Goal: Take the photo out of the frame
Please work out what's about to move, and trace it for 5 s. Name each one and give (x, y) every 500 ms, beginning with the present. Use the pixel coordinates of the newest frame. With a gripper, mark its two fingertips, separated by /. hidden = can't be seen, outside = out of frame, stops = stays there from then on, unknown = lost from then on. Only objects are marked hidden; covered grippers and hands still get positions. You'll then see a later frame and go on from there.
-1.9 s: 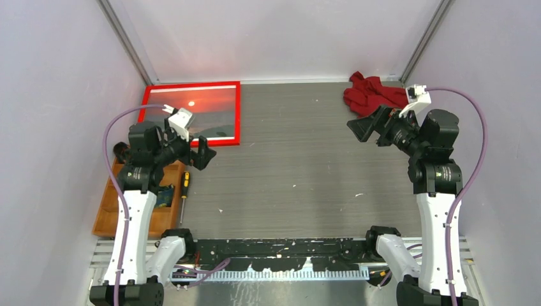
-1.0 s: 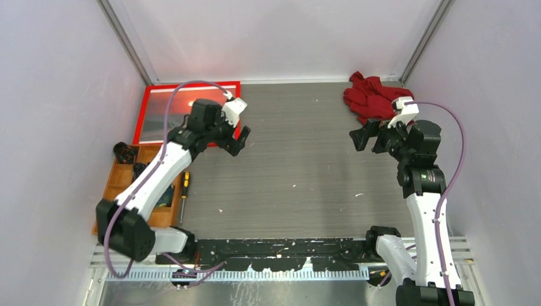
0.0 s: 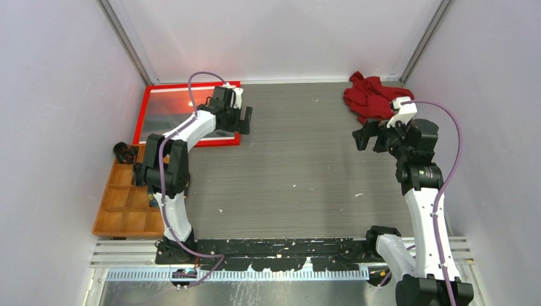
red picture frame: (189, 114) (189, 114) (193, 114) (210, 115) (234, 116) (250, 118) stops
robot's left gripper: (229, 128)/(249, 132) (234, 134)/(254, 136) (237, 136)/(257, 139) (257, 139)/(276, 144) (279, 140)/(297, 147) (309, 147)/(326, 155) (278, 113)/(296, 126) (203, 137)/(224, 147) (199, 150)/(220, 161) (191, 153)/(212, 160) (192, 152)/(212, 160)
robot's right gripper: (354, 132)/(380, 129) (355, 132)/(381, 129) (356, 132)/(382, 129) (357, 132)/(383, 129) (358, 132)/(383, 129) (358, 132)/(383, 129) (355, 134)/(380, 130) (313, 146)/(331, 131) (283, 147)/(295, 131) (278, 158)/(287, 142) (281, 157)/(289, 141)

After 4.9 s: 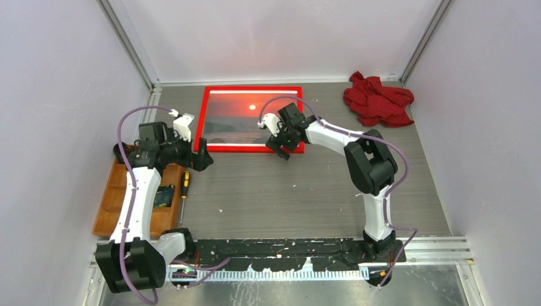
red picture frame: (252, 118) (252, 118) (265, 127) (273, 131) (275, 133) stops
robot's left gripper: (192, 152)/(212, 160) (193, 152)/(213, 160) (195, 151)/(214, 159) (224, 143)/(237, 163) (254, 149)/(259, 172) (268, 152)/(270, 174) (270, 156)/(270, 173) (270, 163)/(270, 167) (270, 165)/(270, 167) (273, 165)/(274, 168) (275, 165)/(275, 168)
robot's right gripper: (280, 156)/(288, 140) (289, 157)/(295, 144) (307, 166)/(310, 155) (328, 174)/(330, 167) (324, 163)/(337, 142) (336, 156)/(354, 139) (336, 157)/(353, 141) (334, 158)/(351, 142) (333, 161)/(348, 145) (327, 180)/(337, 158) (326, 182)/(333, 159)

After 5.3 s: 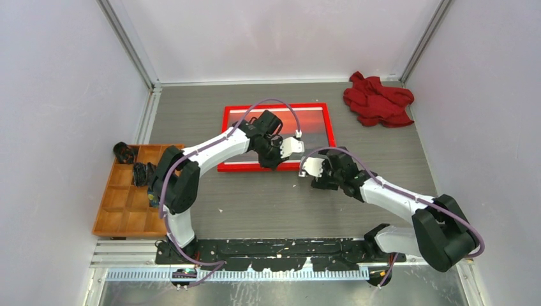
red picture frame: (276, 136) (278, 133) (279, 130) (279, 126) (279, 121) (281, 115) (289, 111) (294, 110) (300, 110) (304, 112) (298, 118)
robot's left gripper: (276, 165)/(276, 168) (276, 163)/(276, 167) (274, 146)/(275, 155) (266, 122)/(273, 144) (200, 111)/(222, 129) (190, 143)/(212, 158) (189, 145)/(211, 159) (191, 146)/(213, 160) (191, 147)/(213, 161) (203, 149)/(223, 162) (220, 134)/(238, 142)
robot's right gripper: (327, 177)/(332, 155) (328, 162)/(330, 151) (327, 151)/(329, 145) (329, 150)/(331, 145) (329, 144)/(331, 136) (323, 141)/(327, 134) (316, 134)/(321, 128) (316, 127)/(322, 123) (323, 120)/(329, 119) (332, 122)/(337, 122) (329, 129)/(333, 130)

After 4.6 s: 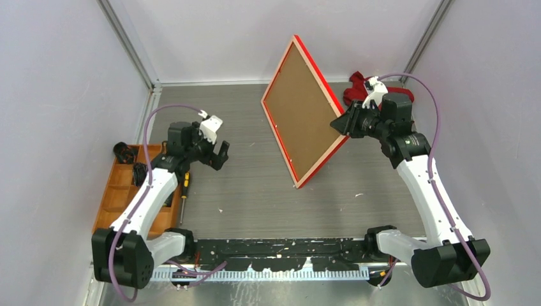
red picture frame: (303, 114) (296, 120) (289, 127) (287, 129) (286, 132) (285, 134) (285, 136) (285, 138) (284, 140) (283, 142) (282, 145)
robot's left gripper: (208, 143)/(228, 156) (222, 137)/(240, 143) (228, 146)/(245, 149) (235, 152)/(252, 152) (245, 151)/(259, 149) (245, 150)/(259, 148) (244, 149)/(258, 147) (242, 147)/(257, 146) (239, 146)/(254, 144) stops
robot's right gripper: (331, 124)/(336, 124) (327, 132)/(332, 133) (324, 138)/(328, 139) (324, 140)/(328, 141) (322, 146)/(326, 146) (317, 151)/(325, 148) (315, 152)/(324, 150) (314, 155)/(325, 155) (313, 158)/(325, 159) (313, 160)/(326, 163) (313, 163)/(328, 166)

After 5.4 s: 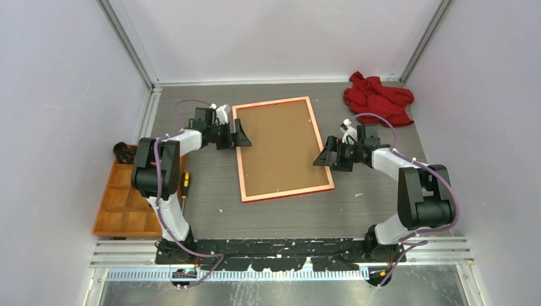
robot's left gripper: (235, 147)/(250, 144) (234, 144)/(249, 141) (235, 137)/(251, 135) (229, 131)/(246, 129) (197, 141)/(219, 146) (181, 166)/(203, 177) (182, 174)/(202, 186) (182, 177)/(202, 189) (186, 178)/(206, 190) (185, 172)/(205, 185) (182, 176)/(202, 189)
robot's right gripper: (314, 164)/(329, 168) (314, 162)/(329, 166) (312, 161)/(326, 165) (312, 159)/(326, 161) stops

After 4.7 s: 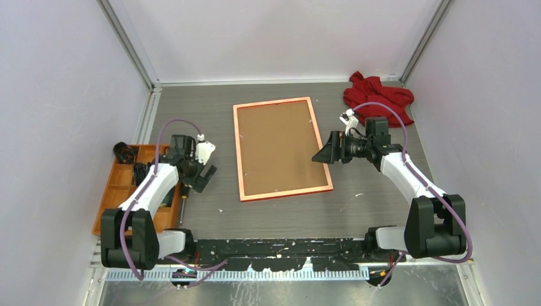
yellow and black screwdriver: (184, 194) (186, 195) (188, 196) (188, 196) (187, 195) (193, 195) (207, 155) (242, 158) (257, 166) (261, 170) (265, 173)
robot's left gripper: (182, 174)/(202, 187) (183, 178)/(202, 192) (197, 176)/(213, 191) (192, 180)/(209, 195) (187, 181)/(203, 194) (196, 185)/(200, 189) (209, 144)/(214, 148) (253, 147)/(257, 151) (261, 154)/(264, 159) (269, 160)/(272, 165) (272, 163)/(274, 168)
robot's right gripper: (313, 159)/(324, 157) (313, 159)/(324, 157) (313, 159)/(324, 157) (313, 159)/(325, 157) (313, 159)/(325, 158) (313, 159)/(325, 158) (314, 161)/(326, 157) (303, 150)/(312, 136) (295, 146)/(301, 139) (284, 147)/(289, 144) (279, 157)/(285, 153)

